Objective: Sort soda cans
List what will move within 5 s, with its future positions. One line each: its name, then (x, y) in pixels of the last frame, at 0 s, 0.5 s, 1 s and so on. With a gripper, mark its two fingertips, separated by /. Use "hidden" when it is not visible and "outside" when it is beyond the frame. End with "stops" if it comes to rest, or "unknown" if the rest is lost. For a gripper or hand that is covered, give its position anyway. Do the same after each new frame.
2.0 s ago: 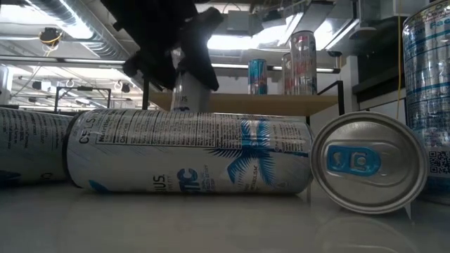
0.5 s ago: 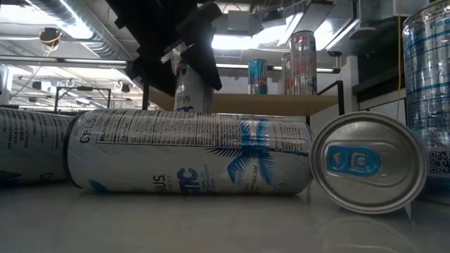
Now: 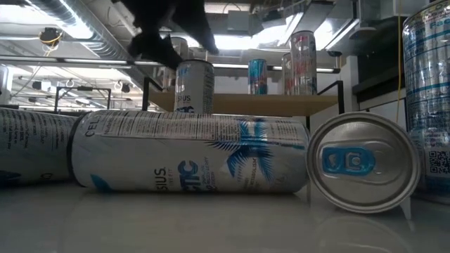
white and blue Celsius can: (193, 108) (193, 108) (193, 108) (193, 108) (193, 108) (195, 108) (195, 108) (195, 108) (207, 90) (218, 72) (228, 55)
robot's left gripper: (191, 72)/(216, 52) (168, 33)/(177, 4) (137, 27)/(141, 5) (136, 28)/(140, 7) (137, 28)/(140, 7) (137, 28)/(140, 7) (136, 28)/(140, 7) (136, 28)/(140, 7) (136, 28)/(140, 7) (136, 28)/(140, 7) (140, 32)/(145, 14)
robot's right gripper: outside outside/(240, 11) (189, 0)/(212, 28) (177, 39)/(206, 56) (176, 47)/(206, 62) (179, 66)/(209, 75) (175, 81)/(206, 89) (180, 83)/(207, 91) (184, 81)/(203, 88) (196, 50)/(207, 64) (227, 17)/(229, 34)

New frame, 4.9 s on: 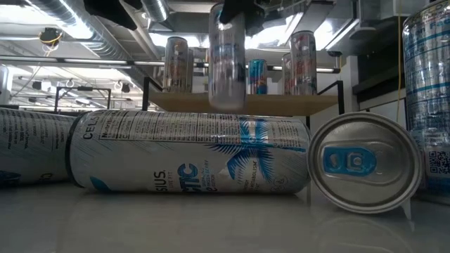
white and blue Celsius can: (227, 57) (229, 47) (231, 36) (233, 33) (233, 56) (233, 61) (232, 65) stops
robot's left gripper: (138, 30)/(143, 10) (146, 40)/(152, 25) (160, 50)/(165, 37) (171, 47)/(177, 32) (175, 48)/(182, 33) stops
robot's right gripper: (223, 21)/(226, 37) (236, 8)/(236, 25) (235, 8)/(236, 22) (236, 2)/(238, 15) (233, 33)/(236, 42) (233, 38)/(235, 47) (231, 44)/(233, 53) (229, 45)/(232, 54) (228, 44)/(232, 55) (224, 42)/(228, 53) (224, 40)/(228, 51)

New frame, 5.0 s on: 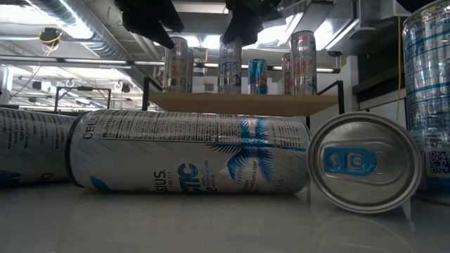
white and blue Celsius can: (230, 66) (230, 66) (230, 66) (230, 66) (230, 66) (228, 67) (224, 69) (221, 70) (220, 71) stops
robot's right gripper: (224, 40)/(228, 51) (231, 10)/(235, 23) outside (242, 12)/(238, 27) (235, 54)/(234, 59) (234, 65)/(235, 68) (227, 67)/(231, 69) (225, 71)/(229, 75) (214, 64)/(220, 70) (211, 65)/(219, 68) (214, 69)/(222, 71)

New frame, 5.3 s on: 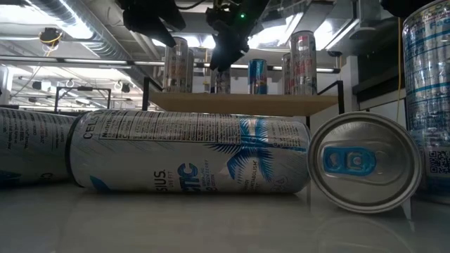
robot's left gripper: (176, 46)/(184, 29) (176, 46)/(184, 29) (177, 45)/(185, 29) (174, 46)/(185, 15) (80, 40)/outside outside outside outside outside outside outside
robot's right gripper: (212, 68)/(221, 70) (213, 66)/(222, 69) (234, 23)/(235, 32) outside outside outside/(296, 11) outside/(291, 6) stops

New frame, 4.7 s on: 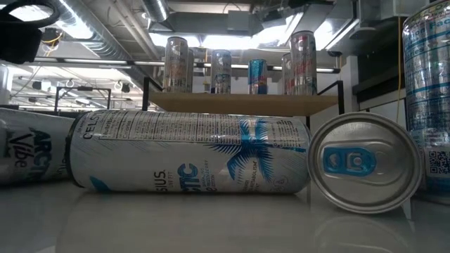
green and white Celsius can: hidden hidden (4, 96) (1, 83) hidden hidden hidden (3, 78) (7, 78) (8, 79) (11, 81)
silver-topped can with blue tab: (365, 162) (365, 162) (365, 162) (365, 162) (365, 162) (373, 163) stops
robot's left gripper: outside outside outside outside outside outside outside outside outside outside (3, 119)/(42, 107)

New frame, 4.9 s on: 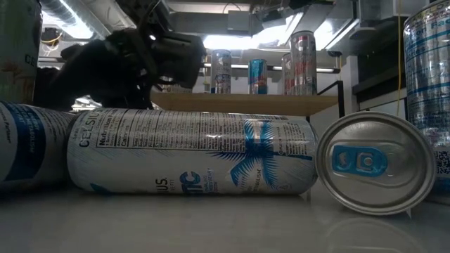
robot's left gripper: outside/(37, 106) (17, 109)/(55, 93) (46, 89)/(84, 73) (45, 49)/(87, 26) (26, 9)/outside (37, 8)/outside outside outside outside outside outside

